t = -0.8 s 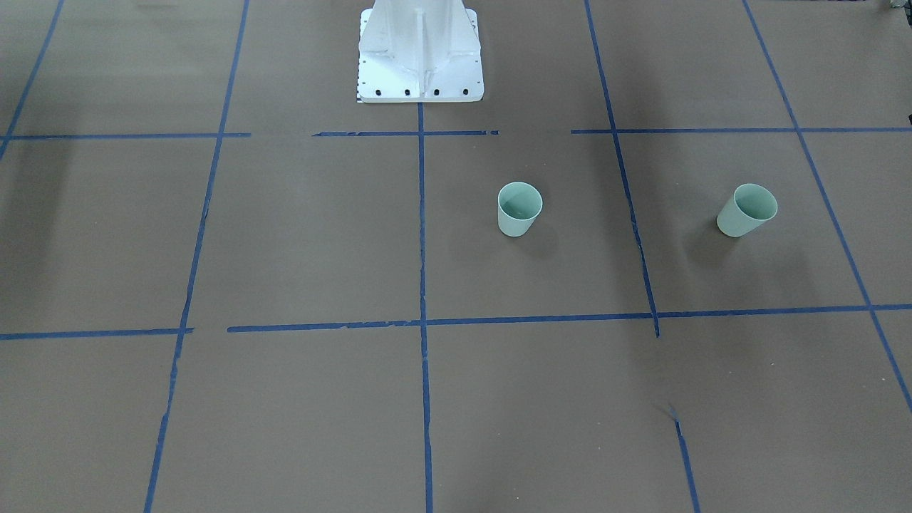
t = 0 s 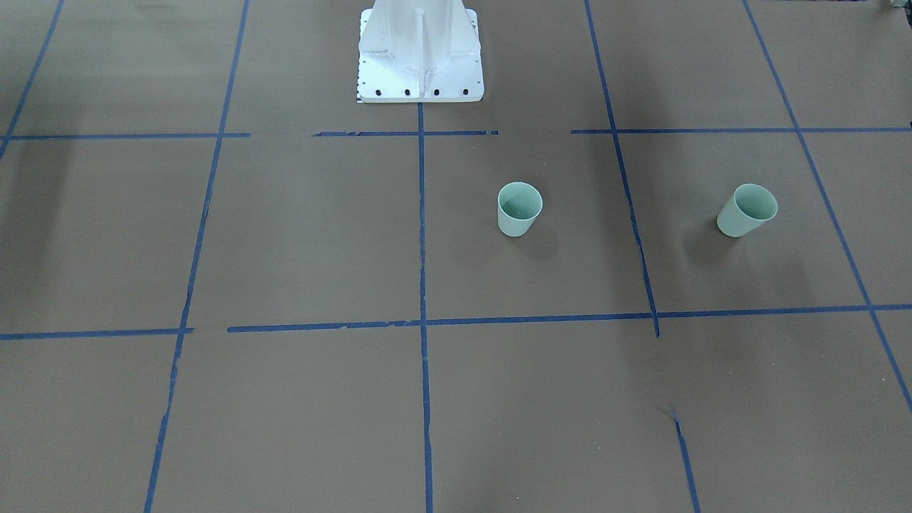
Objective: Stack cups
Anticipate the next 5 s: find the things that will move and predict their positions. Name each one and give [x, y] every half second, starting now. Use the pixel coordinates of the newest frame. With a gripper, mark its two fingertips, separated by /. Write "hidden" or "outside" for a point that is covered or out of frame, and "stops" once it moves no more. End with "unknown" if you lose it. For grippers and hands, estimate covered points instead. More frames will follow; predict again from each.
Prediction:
mint green cup: [747, 209] [747, 209] [747, 209] [747, 209] [746, 209] [743, 205] [707, 200] [635, 196] [562, 192] [543, 187] [531, 184]
robot's left gripper: outside outside/[892, 144] [848, 178]/[803, 176] [810, 186]/[766, 190] [784, 198]/[751, 202] [764, 202]/[763, 202] [753, 188]/[751, 189] [670, 190]/[669, 190] [582, 182]/[581, 182] [558, 171]/[557, 171] [551, 170]/[550, 171]

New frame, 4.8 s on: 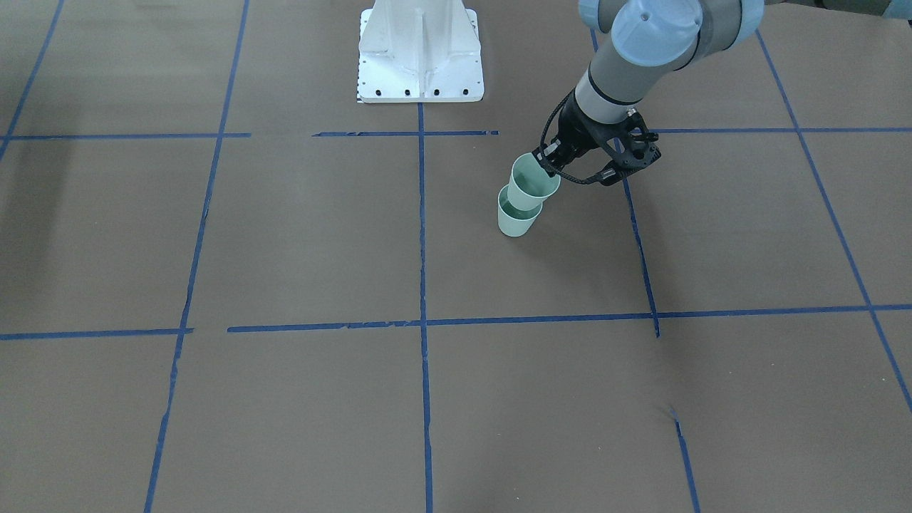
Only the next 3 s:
mint green cup: [532, 182] [528, 189] [525, 195] [522, 202] stops
robot's left gripper: [552, 170]/[551, 170] [555, 174]/[545, 179] [583, 164]/[539, 180] [715, 185]/[663, 189] outside/[881, 172] outside outside

